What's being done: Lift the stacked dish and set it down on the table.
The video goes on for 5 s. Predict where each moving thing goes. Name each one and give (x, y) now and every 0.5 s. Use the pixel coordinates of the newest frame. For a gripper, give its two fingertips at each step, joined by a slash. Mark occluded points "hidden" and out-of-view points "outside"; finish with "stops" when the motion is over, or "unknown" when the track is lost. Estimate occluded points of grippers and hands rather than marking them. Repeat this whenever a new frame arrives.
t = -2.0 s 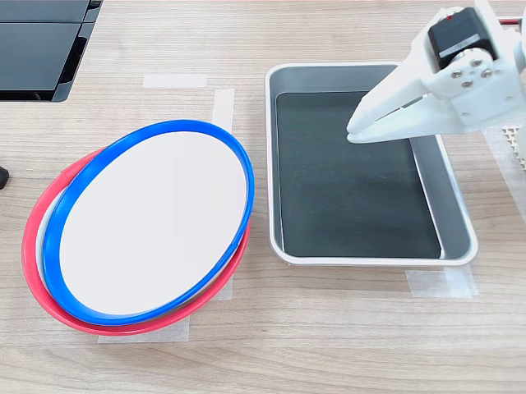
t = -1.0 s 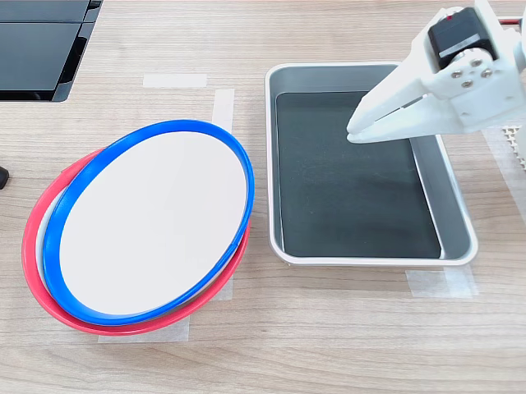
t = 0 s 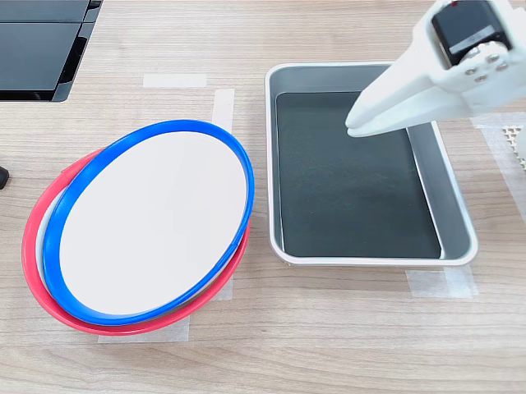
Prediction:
blue-rimmed white bowl: (149, 223) (149, 223) (142, 238) (130, 263) (125, 263) (121, 258) (117, 256) (111, 253) (96, 197) (97, 51) (134, 65)
red-rimmed white bowl: (136, 237) (136, 237) (128, 248) (117, 265) (114, 268) stops
gripper: (343, 78)/(345, 82) (250, 103)/(282, 117) (226, 176)/(244, 177) (212, 187)/(212, 187) (203, 150)/(204, 150) (205, 111)/(205, 111) (210, 152)/(226, 154) (186, 180)/(187, 180) (168, 99)/(169, 99) outside (206, 19)/(206, 19)

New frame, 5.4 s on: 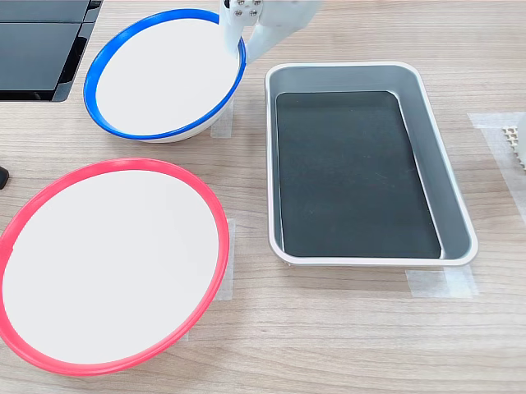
blue-rimmed white bowl: (164, 76) (160, 85) stops
red-rimmed white bowl: (113, 267) (113, 267) (113, 267) (113, 267) (113, 267) (115, 264) (126, 253) (129, 249) stops
gripper: (213, 37)/(213, 38) (212, 60)/(212, 60) (218, 78)/(229, 81) (238, 47)/(250, 50) (205, 133)/(229, 136) (185, 185)/(187, 185) (195, 167)/(196, 167) (210, 161)/(232, 159) outside (341, 57)/(341, 57) (351, 65)/(351, 65)

